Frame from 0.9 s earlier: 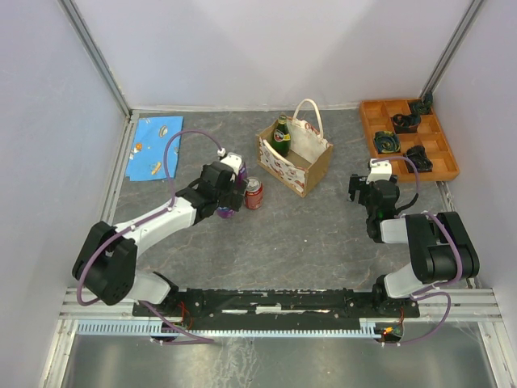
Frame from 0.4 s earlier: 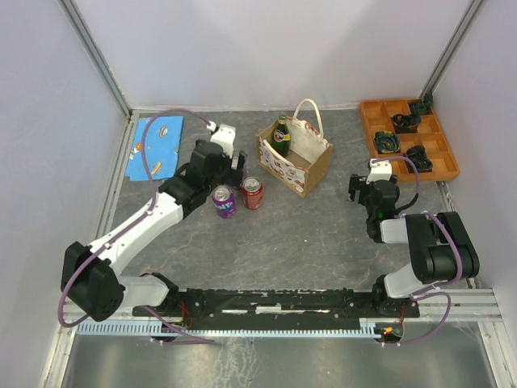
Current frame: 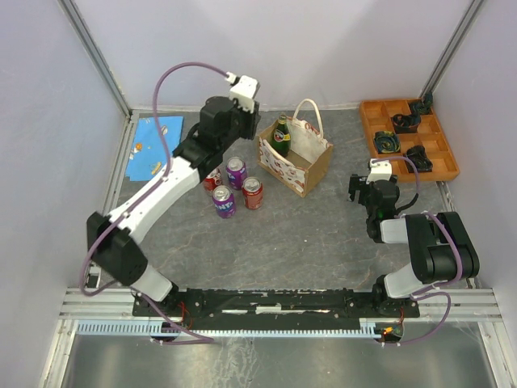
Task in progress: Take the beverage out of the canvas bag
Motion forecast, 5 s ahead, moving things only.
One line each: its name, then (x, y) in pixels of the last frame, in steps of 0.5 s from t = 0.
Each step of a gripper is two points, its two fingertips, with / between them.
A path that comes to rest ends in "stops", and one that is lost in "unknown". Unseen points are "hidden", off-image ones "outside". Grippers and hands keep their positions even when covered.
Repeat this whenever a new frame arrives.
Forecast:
green glass bottle: (280, 138) (280, 138) (280, 138) (280, 138) (281, 138) (284, 130) (284, 118) (266, 132) (246, 167) (246, 192) (246, 207)
robot's left gripper: (252, 113)/(260, 116) (272, 104)/(278, 107) (278, 107)/(286, 111) (283, 116)/(291, 121) (286, 117)/(292, 121) (289, 109)/(295, 113) (290, 92)/(297, 96) (272, 93)/(279, 99) (246, 144)/(253, 151) (240, 192)/(247, 198) (243, 184)/(250, 190)

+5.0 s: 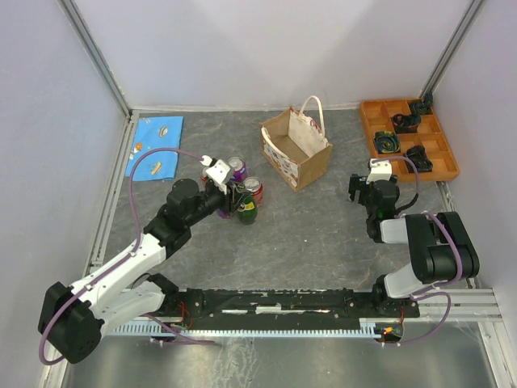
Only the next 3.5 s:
green glass bottle: (246, 207) (248, 216) (249, 221) stops
robot's left gripper: (243, 184)/(250, 190) (246, 190)/(253, 196) (248, 198)/(254, 203) (241, 182)/(261, 198) (198, 154)/(226, 160) (138, 168)/(164, 160) (137, 176)/(161, 165) (133, 175)/(158, 164)

